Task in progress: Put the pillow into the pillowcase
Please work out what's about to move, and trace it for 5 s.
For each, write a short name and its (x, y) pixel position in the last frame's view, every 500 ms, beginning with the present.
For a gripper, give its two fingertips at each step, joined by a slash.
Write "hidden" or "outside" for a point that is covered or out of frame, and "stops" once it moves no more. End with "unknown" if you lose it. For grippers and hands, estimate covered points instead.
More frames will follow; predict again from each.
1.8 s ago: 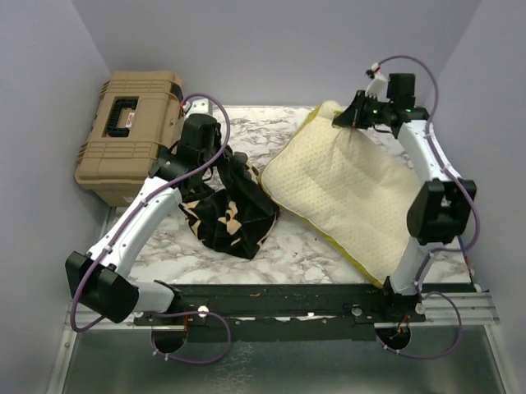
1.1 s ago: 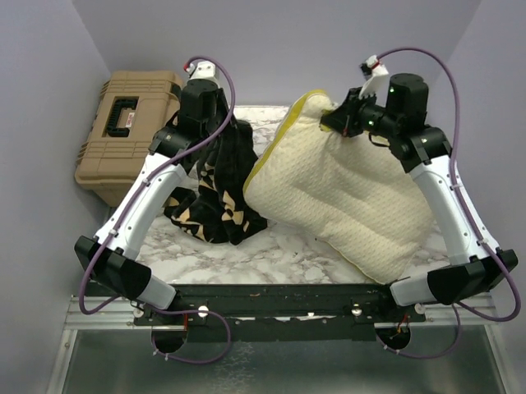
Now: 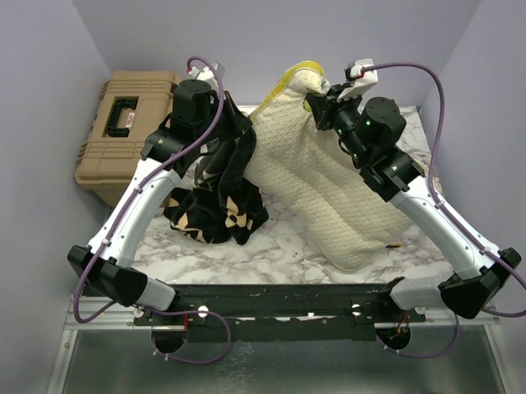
cream pillow with yellow edge: (332, 174) (314, 202) (304, 210) (298, 211) (300, 212) (311, 214) (320, 215) (327, 209) (337, 201) (329, 230) (327, 228)
black pillowcase with tan flowers: (219, 187) (214, 187) (209, 196) (211, 198) (223, 198) (239, 191) (252, 185) (261, 178) (282, 159) (272, 195) (270, 193)
robot's left gripper: (251, 122)/(251, 122) (250, 121)/(250, 121) (247, 128)/(247, 128) (256, 128)/(256, 128) (280, 129)/(280, 129) (309, 105)/(309, 105) (328, 137)/(328, 137) (338, 101)/(338, 101) (353, 119)/(353, 119) (349, 177)/(349, 177) (300, 166)/(330, 175)
robot's right gripper: (309, 95)/(310, 94) (270, 143)/(271, 142) (249, 160)/(249, 160) (243, 163)/(244, 163) (282, 147)/(282, 147) (287, 149)/(287, 149) (292, 157)/(292, 157) (307, 124)/(307, 124) (311, 140)/(311, 140) (291, 172)/(291, 172) (290, 170)/(290, 170)

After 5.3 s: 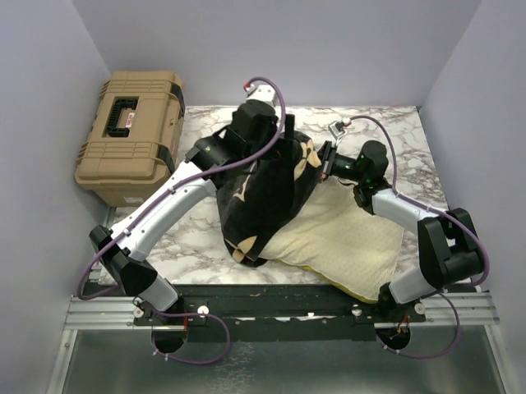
cream pillow with yellow edge: (325, 225) (325, 225) (325, 225) (325, 216) (327, 210) (329, 210) (329, 211) (322, 208) (306, 202) (298, 202) (293, 209)
black pillowcase with tan flowers: (266, 194) (265, 197) (265, 197) (255, 187) (254, 180) (253, 178) (253, 175) (250, 172) (237, 181) (237, 189) (227, 208)
robot's left gripper: (262, 142)/(294, 146) (288, 141)/(306, 142) (346, 128)/(346, 128) (265, 138)/(294, 143) (237, 204)/(264, 206) (236, 228)/(256, 227) (248, 231)/(248, 231) (252, 226)/(252, 226) (287, 225)/(287, 225) (281, 221)/(301, 232) (251, 176)/(282, 177)
robot's right gripper: (289, 170)/(289, 170) (292, 175)/(292, 174) (290, 170)/(290, 170) (290, 149)/(290, 150) (297, 133)/(312, 140) (318, 175)/(341, 175) (274, 239)/(295, 222) (277, 207)/(278, 206) (270, 194)/(271, 194) (267, 205)/(268, 204) (269, 220)/(284, 209)

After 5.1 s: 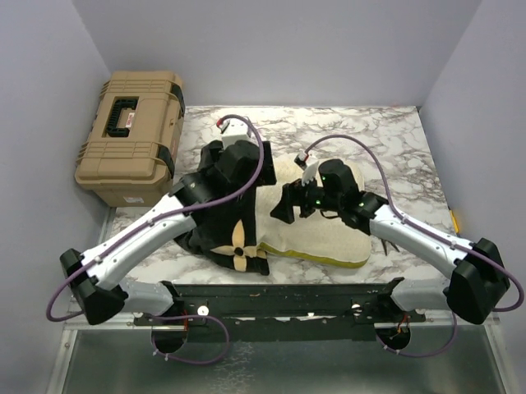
cream pillow with yellow edge: (293, 211) (293, 211) (294, 212) (300, 215) (305, 218) (306, 220) (321, 213) (329, 202) (337, 192) (339, 194) (340, 202)
black pillowcase with tan flowers: (225, 212) (225, 212) (226, 211) (229, 211) (230, 212) (229, 213) (252, 192) (276, 169) (285, 159) (286, 166) (285, 168)
robot's left gripper: (242, 169)/(272, 168) (244, 147)/(269, 151) (245, 153)/(245, 153) (278, 147)/(278, 147) (289, 150)/(289, 150) (278, 146)/(278, 146) (327, 129)/(327, 129) (356, 127)/(356, 127) (352, 159)/(352, 159) (401, 162)/(401, 162) (329, 172)/(352, 177)
robot's right gripper: (272, 212)/(289, 202) (292, 197)/(312, 196) (294, 189)/(312, 190) (293, 165)/(310, 164) (277, 164)/(285, 160) (278, 168)/(278, 168) (291, 160)/(291, 160) (304, 141)/(304, 141) (325, 131)/(325, 131) (333, 127)/(333, 127) (324, 141)/(324, 141)

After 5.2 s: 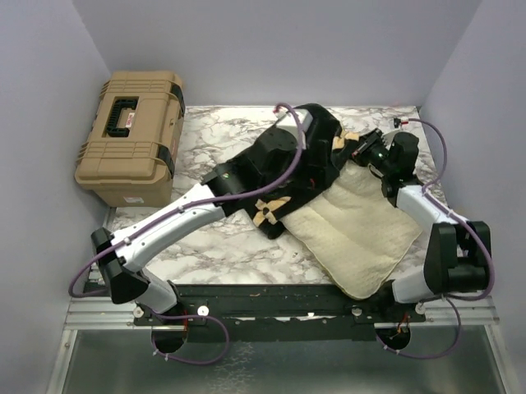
cream pillow with yellow edge: (340, 205) (342, 205) (342, 205) (338, 204) (329, 200) (316, 195) (314, 199) (314, 204) stops
black pillowcase with tan flowers: (284, 169) (288, 166) (287, 166) (285, 166) (282, 166) (269, 170) (264, 173) (261, 176) (260, 176) (257, 176) (260, 180)
robot's left gripper: (308, 167)/(338, 172) (240, 185)/(268, 180) (263, 231)/(280, 223) (282, 224)/(282, 224) (287, 226)/(287, 226) (304, 239)/(304, 239) (281, 237)/(303, 252) (275, 165)/(302, 171) (312, 139)/(335, 147) (312, 149)/(312, 149) (323, 147)/(323, 147)
robot's right gripper: (337, 142)/(337, 143) (350, 149)/(370, 158) (323, 206)/(345, 212) (300, 232)/(325, 226) (300, 203)/(301, 203) (294, 198)/(295, 198) (284, 206)/(306, 200) (332, 179)/(353, 187) (358, 169)/(378, 183) (368, 185)/(389, 201) (364, 183)/(385, 196)

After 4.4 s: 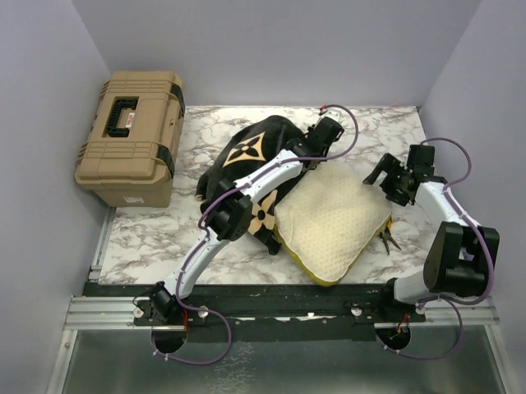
cream pillow with yellow edge: (314, 204) (315, 205) (316, 206) (316, 207) (319, 199) (323, 185) (326, 187) (328, 201) (323, 204) (311, 199) (308, 191)
black pillowcase with tan flowers: (256, 176) (260, 179) (262, 181) (265, 179) (279, 167) (300, 148) (299, 150) (298, 162) (296, 165) (289, 162) (285, 161)
robot's left gripper: (313, 148)/(317, 150) (321, 148)/(321, 148) (327, 142)/(327, 142) (330, 148)/(330, 148) (357, 138)/(357, 138) (388, 151)/(388, 151) (356, 172)/(356, 172) (347, 166)/(347, 166) (362, 157)/(362, 157) (372, 162)/(372, 162) (372, 166)/(372, 166)
robot's right gripper: (366, 181)/(387, 196) (363, 185)/(382, 200) (357, 159)/(377, 167) (321, 173)/(321, 173) (325, 153)/(325, 153) (334, 138)/(334, 138) (333, 137)/(334, 139) (354, 168)/(375, 178) (354, 201)/(375, 212) (343, 173)/(343, 174) (334, 154)/(335, 159)

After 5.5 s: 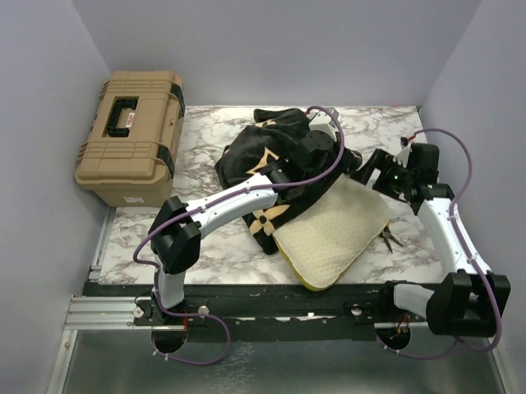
cream pillow with yellow edge: (311, 204) (307, 204) (296, 195) (296, 199) (296, 199) (296, 198) (285, 199) (266, 202) (247, 213) (249, 217) (249, 218)
black pillowcase with tan flowers: (279, 169) (278, 169) (273, 166) (271, 167) (271, 167) (272, 167) (261, 177) (239, 196) (222, 218) (223, 224) (229, 222)
robot's left gripper: (353, 155)/(353, 155) (362, 164)/(362, 164) (366, 173)/(366, 173) (330, 163)/(356, 170) (258, 204)/(285, 214) (249, 240)/(267, 239) (272, 235)/(272, 235) (291, 267)/(291, 267) (309, 276)/(325, 291) (273, 195)/(301, 199) (292, 203)/(292, 203)
robot's right gripper: (353, 176)/(373, 187) (355, 208)/(358, 211) (339, 181)/(342, 184) (348, 200)/(366, 211) (336, 233)/(351, 247) (329, 248)/(340, 266) (330, 229)/(330, 230) (320, 209)/(320, 209) (305, 221)/(305, 221) (307, 227)/(308, 227) (305, 226)/(306, 226)

